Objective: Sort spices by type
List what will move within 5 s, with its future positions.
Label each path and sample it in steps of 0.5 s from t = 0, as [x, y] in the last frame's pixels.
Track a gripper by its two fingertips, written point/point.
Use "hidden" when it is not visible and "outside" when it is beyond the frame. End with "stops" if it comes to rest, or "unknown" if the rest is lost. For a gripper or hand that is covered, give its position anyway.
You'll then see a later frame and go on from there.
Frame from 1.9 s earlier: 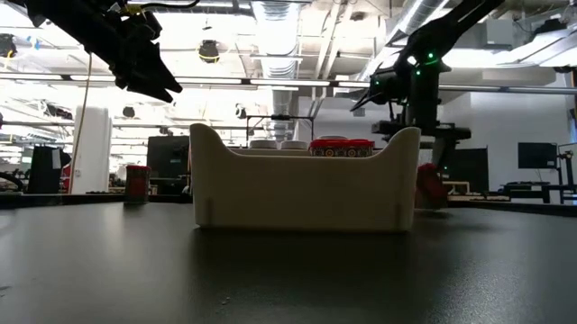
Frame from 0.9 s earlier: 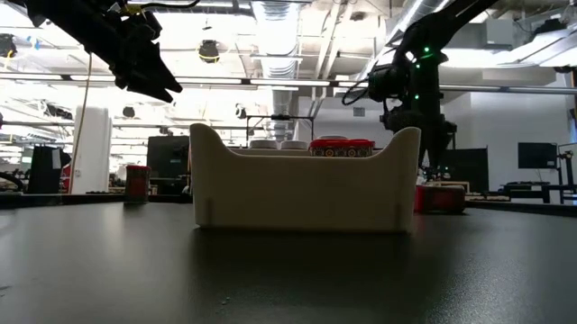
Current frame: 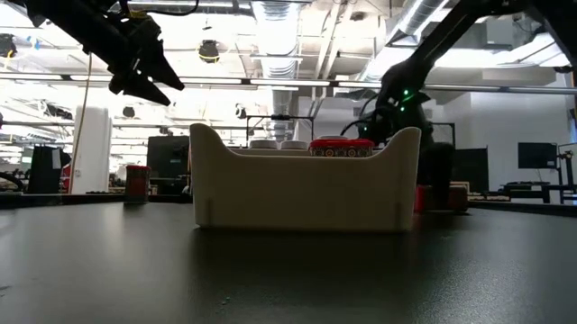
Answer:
red smoked paprika tin: [440, 199] [439, 197] [417, 92] hidden hidden hidden hidden hidden hidden hidden hidden
robot's left gripper: [170, 100]/[181, 87] [170, 100]/[182, 87] [170, 100]/[182, 86] [230, 60]/[231, 31] [285, 32]/outside [317, 2]/outside outside outside outside outside outside
robot's right gripper: [446, 206]/[437, 208] [445, 209]/[441, 210] [403, 101]/[408, 117] outside/[359, 14] outside outside outside outside outside outside outside

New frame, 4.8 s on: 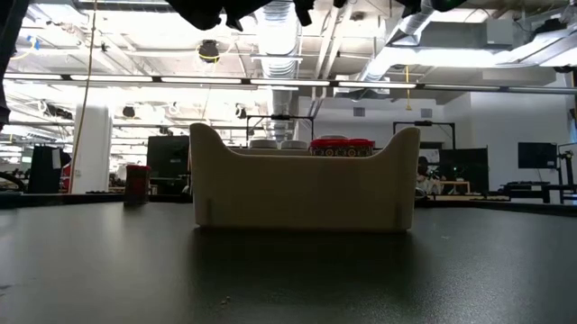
robot's left gripper: outside outside outside outside outside outside outside [332, 17]/outside [329, 24]/[325, 9] [276, 41]/[276, 33] [205, 55]/[208, 48]
robot's right gripper: outside outside outside outside outside outside outside outside/[344, 22] [375, 18]/[386, 47] [360, 42]/[361, 65] [299, 67]/[297, 81]

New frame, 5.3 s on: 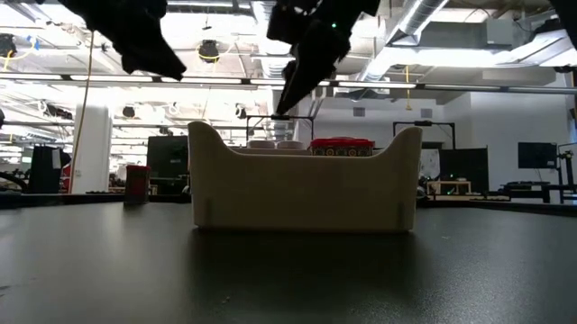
robot's left gripper: [183, 75]/[185, 69] [179, 79]/[180, 73] [176, 81]/[178, 75] [176, 81]/[177, 75] [175, 81]/[175, 75] [174, 81]/[175, 75] [175, 81]/[175, 75] [175, 81]/[175, 75] [175, 81]/[175, 75] [174, 81]/[175, 75] [167, 87]/[169, 81]
robot's right gripper: [283, 102]/[278, 112] [271, 151]/[266, 150] [273, 155]/[272, 152] [269, 168]/[270, 164] [261, 157]/[263, 156] [265, 165]/[268, 162] [266, 165]/[269, 165] [266, 169]/[271, 169] [266, 168]/[271, 168] [266, 167]/[271, 168] [258, 127]/[264, 130]

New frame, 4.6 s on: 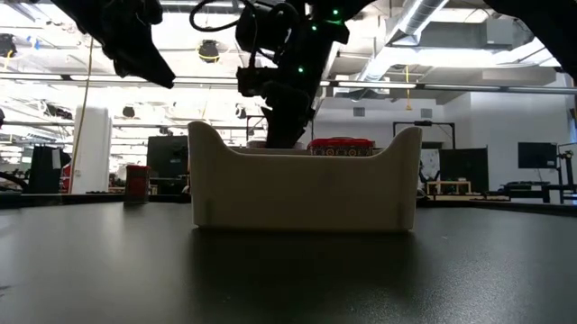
red smoked paprika tin: hidden hidden [304, 74] [281, 62] [268, 104] [268, 155] [266, 167] [262, 165] [262, 166] [261, 166] [265, 172]
robot's right gripper: [266, 166]/[272, 167] [270, 118]/[275, 122] [309, 65]/[313, 71] [292, 42]/[297, 56] [274, 81]/[278, 93] [272, 136]/[276, 140] [273, 148]/[277, 150] [264, 144]/[274, 149] [264, 144]/[273, 148] stops

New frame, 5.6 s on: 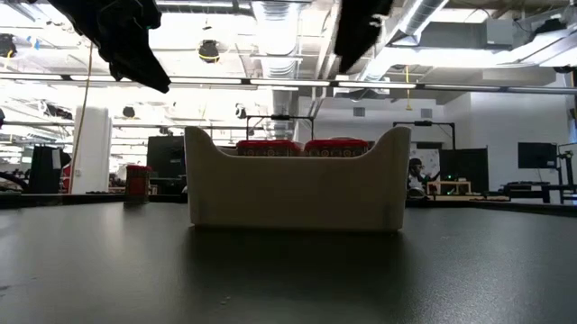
robot's left gripper: [167, 88]/[168, 82] [170, 85]/[171, 79] [170, 96]/[176, 92] [181, 117]/[186, 116] [173, 141]/[176, 141] [165, 140]/[175, 140] [187, 117]/[198, 115] [193, 114]/[205, 111] [192, 114]/[210, 110] [197, 113]/[221, 107] [164, 121]/[189, 121]
robot's right gripper: [331, 55]/[337, 75] [395, 57]/[405, 90] [398, 78]/[412, 106] [388, 89]/[408, 114] [383, 95]/[406, 118] [398, 108]/[418, 125] [401, 109]/[407, 114] [412, 107]/[420, 114] [415, 109]/[424, 117] [413, 112]/[427, 121] [412, 114]/[428, 123]

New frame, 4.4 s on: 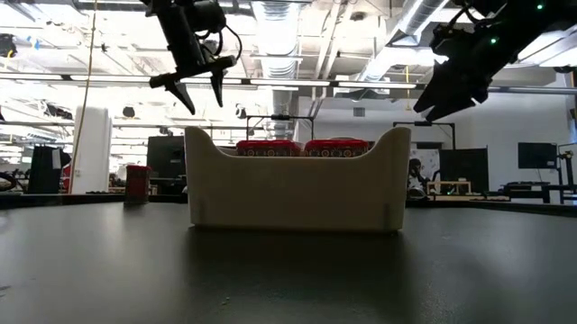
robot's left gripper: [195, 112]/[219, 107] [175, 116]/[200, 114] [142, 145]/[168, 149] [134, 146]/[160, 150] [131, 149]/[158, 153] [129, 149]/[156, 153] [125, 161]/[153, 165] [127, 164]/[155, 168] [124, 168]/[152, 173] [127, 169]/[150, 173] [131, 166]/[153, 169]
robot's right gripper: [413, 112]/[426, 121] [413, 115]/[428, 123] [412, 114]/[429, 124] [412, 114]/[429, 124] [412, 115]/[430, 125] [413, 115]/[430, 125] [417, 120]/[435, 128] [420, 122]/[437, 130] stops

